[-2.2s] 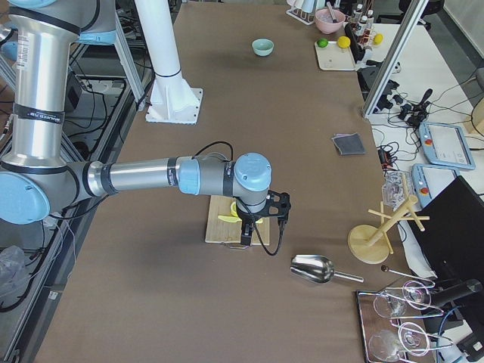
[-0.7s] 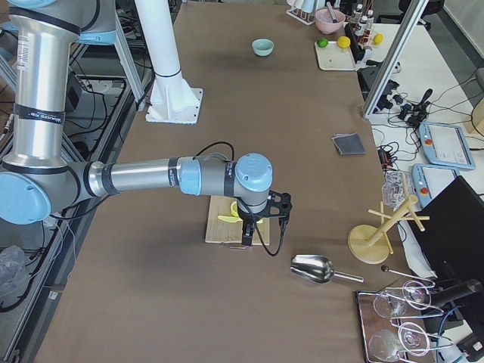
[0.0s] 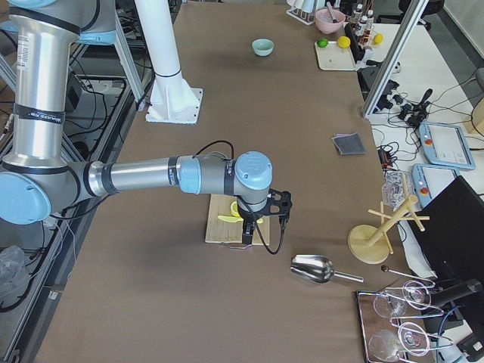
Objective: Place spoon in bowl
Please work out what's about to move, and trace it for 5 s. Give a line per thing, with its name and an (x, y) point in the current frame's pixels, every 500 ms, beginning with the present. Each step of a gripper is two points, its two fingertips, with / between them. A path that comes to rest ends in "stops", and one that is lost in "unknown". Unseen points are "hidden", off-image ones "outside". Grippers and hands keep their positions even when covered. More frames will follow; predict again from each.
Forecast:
light green bowl: (262, 47) (262, 47) (262, 47) (262, 47) (262, 47) (262, 47) (262, 47) (262, 47) (262, 47) (268, 47) (276, 47)
robot's left gripper: outside outside outside outside outside/(275, 2) (278, 14)/(274, 17) (275, 32)/(272, 36) (272, 37)/(270, 42) (266, 41)/(264, 46) (261, 44)/(260, 46) (263, 45)/(263, 45)
robot's right gripper: (252, 212)/(248, 239) (252, 212)/(249, 238) (253, 212)/(249, 238) (252, 212)/(249, 239) (253, 211)/(250, 238) (266, 203)/(265, 229) (270, 198)/(271, 222) (271, 196)/(270, 220) (271, 195)/(270, 220) (271, 193)/(269, 218) (271, 188)/(270, 213)

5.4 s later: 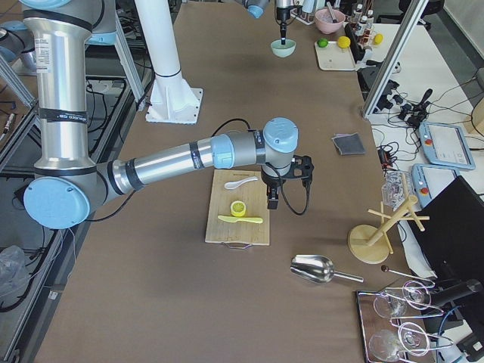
light green bowl: (283, 48) (274, 74) (267, 97) (268, 100) stops
robot's left gripper: (279, 45)/(279, 45) (279, 68)/(279, 68) (265, 92)/(266, 92) (264, 95)/(264, 96) (264, 94)/(264, 97) (268, 84)/(269, 90) (276, 61)/(277, 67) (281, 55)/(279, 63) (280, 55)/(278, 63) (277, 58)/(275, 65) (277, 58)/(275, 66)
robot's right gripper: (271, 183)/(271, 207) (269, 175)/(270, 199) (265, 162)/(265, 183) (259, 155)/(258, 175) (255, 155)/(256, 174) (253, 156)/(253, 175) (250, 151)/(253, 168) (249, 154)/(255, 170) (248, 165)/(255, 180) (248, 173)/(255, 188) (247, 173)/(253, 186)

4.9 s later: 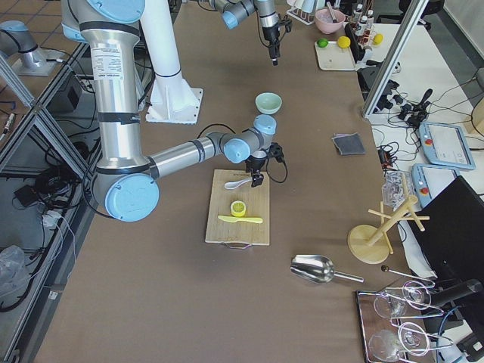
white spoon: (240, 183) (241, 179) (242, 175) (248, 163) (266, 134) (269, 120) (272, 106) (274, 97) (275, 101) (275, 105) hidden
robot's left gripper: (277, 58)/(275, 66) (277, 60)/(274, 67) (276, 61)/(273, 68) (275, 62)/(272, 69) (278, 58)/(275, 66) (284, 44)/(280, 53) (286, 38)/(282, 47) stops
robot's right gripper: (247, 172)/(254, 187) (247, 174)/(252, 185) (249, 178)/(250, 181) (256, 160)/(257, 163) (274, 132)/(275, 135) (289, 111)/(289, 114) (289, 95)/(288, 98) (282, 95)/(282, 98) (278, 100)/(278, 102) (279, 96)/(277, 103) (286, 87)/(283, 101)

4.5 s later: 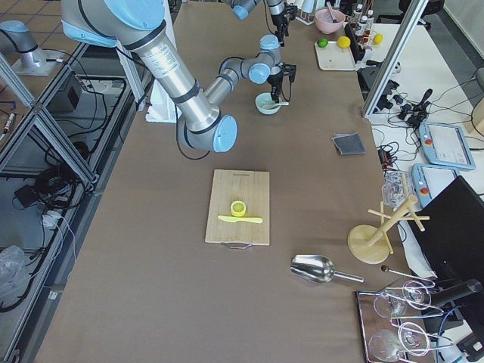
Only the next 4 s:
robot's left gripper: (286, 37)/(281, 47) (286, 36)/(281, 45) (287, 30)/(282, 40) (285, 20)/(281, 29) (277, 2)/(275, 9) outside stops
robot's right gripper: (278, 97)/(277, 103) (286, 87)/(282, 100) (283, 119)/(283, 135) (280, 163)/(284, 183) (282, 206)/(284, 230) (279, 216)/(280, 242) (280, 213)/(282, 238) stops

